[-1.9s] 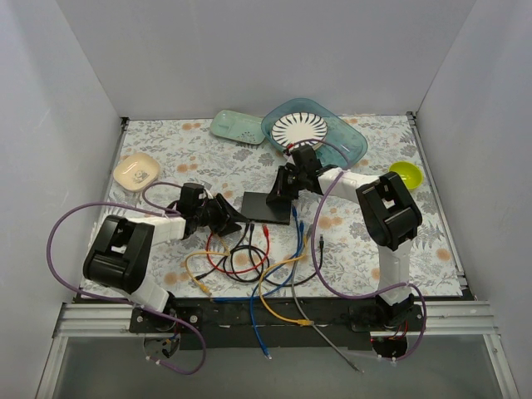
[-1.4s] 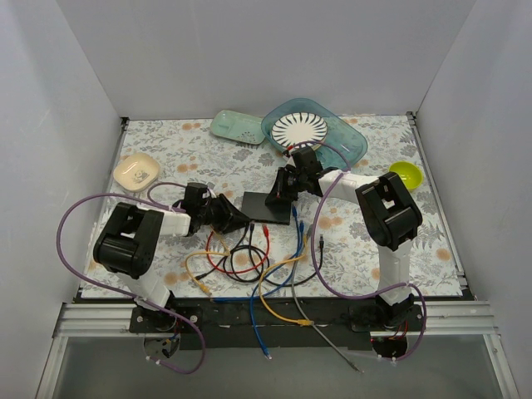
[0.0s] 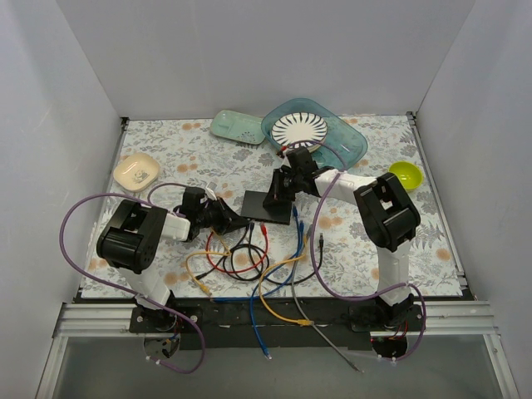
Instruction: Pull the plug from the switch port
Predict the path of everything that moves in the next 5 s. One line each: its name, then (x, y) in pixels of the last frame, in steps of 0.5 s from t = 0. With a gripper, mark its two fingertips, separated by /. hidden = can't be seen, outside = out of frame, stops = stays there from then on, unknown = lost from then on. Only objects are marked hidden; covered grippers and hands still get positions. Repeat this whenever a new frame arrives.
coiled black cable: (238, 258) (238, 257) (239, 257) (240, 256) (240, 257) (233, 254) (219, 248) stops
yellow cable: (206, 255) (206, 255) (206, 255) (208, 256) (208, 258) (202, 259) (189, 259) stops
robot's left gripper: (247, 224)/(248, 222) (247, 225)/(250, 222) (248, 224)/(250, 221) (249, 223)/(250, 222) (248, 223)/(249, 222) (243, 228)/(244, 226) (195, 222)/(203, 210) (210, 212)/(223, 191) (242, 222)/(256, 205) (250, 225)/(260, 212) (251, 220)/(258, 211)
robot's right gripper: (264, 203)/(264, 204) (259, 209)/(260, 209) (259, 210)/(259, 210) (258, 210)/(259, 210) (258, 210)/(259, 210) (263, 227)/(264, 227) (265, 227)/(266, 227) (266, 216)/(267, 216) (265, 191)/(266, 191) (266, 193)/(266, 193) (269, 198)/(269, 198)

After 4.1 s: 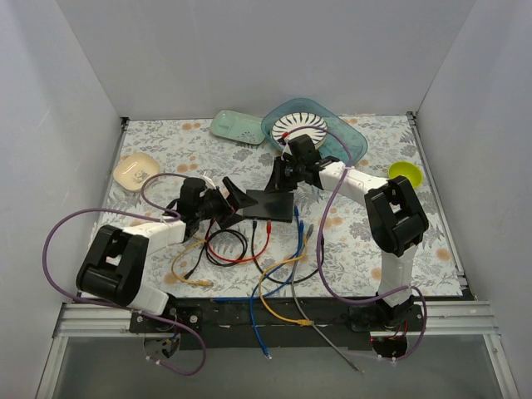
black cable: (287, 259) (287, 259) (287, 259) (287, 259) (289, 259) (289, 259) (289, 259) (286, 265) (270, 253) (266, 250) (266, 250)
robot's left gripper: (244, 218)/(258, 201) (250, 224)/(259, 212) (252, 220)/(258, 211) (254, 222)/(257, 217) (256, 222)/(258, 219) (256, 222)/(258, 219) (256, 222)/(258, 219) (247, 235)/(249, 232) (198, 217)/(212, 198) (181, 234)/(196, 214) (245, 214)/(259, 206)
robot's right gripper: (265, 191)/(266, 191) (267, 194)/(267, 194) (269, 199)/(270, 199) (270, 199)/(270, 199) (270, 199)/(270, 199) (268, 208)/(268, 208) (265, 221)/(265, 221) (263, 216)/(263, 216) (272, 197)/(276, 197) (294, 205)/(297, 205) (308, 216)/(309, 216)

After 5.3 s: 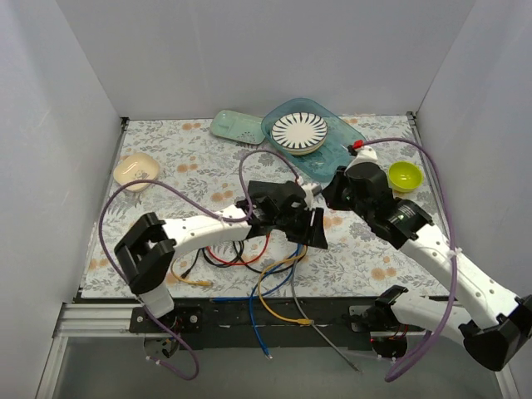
black network switch: (270, 197) (269, 197) (269, 196) (269, 196) (269, 196) (269, 196) (269, 196) (269, 196) (269, 216) (269, 233) (269, 233)
coiled black cable: (216, 248) (205, 245) (193, 242) (139, 243) (111, 247) (107, 250) stops
black cable: (266, 250) (242, 242) (217, 234) (166, 236) (143, 238) (138, 238) stops
red cable: (238, 240) (222, 238) (205, 236) (145, 236) (115, 238) (108, 240) stops
yellow cable: (189, 259) (184, 257) (177, 256) (131, 262) (107, 269) (99, 272) stops
yellow cable: (283, 283) (244, 276) (205, 270) (164, 272) (141, 274) (131, 278) stops
blue cable: (269, 268) (245, 260) (219, 253) (155, 246) (126, 247) (122, 248) stops
blue cable: (273, 288) (234, 278) (196, 269) (160, 269) (146, 272) (144, 275) stops
grey cable: (315, 301) (275, 292) (235, 283) (193, 269) (174, 263) stops
robot's left gripper: (314, 242)/(326, 245) (301, 266)/(304, 266) (231, 247)/(233, 245) (175, 247)/(175, 245) (143, 224)/(144, 221) (234, 192)/(237, 188) (227, 196)/(228, 194) (243, 195)/(244, 194) (244, 218)/(245, 217) (242, 234)/(243, 233) (222, 207)/(240, 194)
robot's right gripper: (322, 191)/(324, 192) (335, 187)/(336, 187) (328, 199)/(329, 199) (326, 199)/(327, 199) (321, 201)/(325, 201) (309, 205)/(311, 205) (311, 208)/(311, 208) (293, 203)/(293, 203) (296, 218)/(296, 218) (298, 239)/(298, 239) (294, 200)/(306, 197)

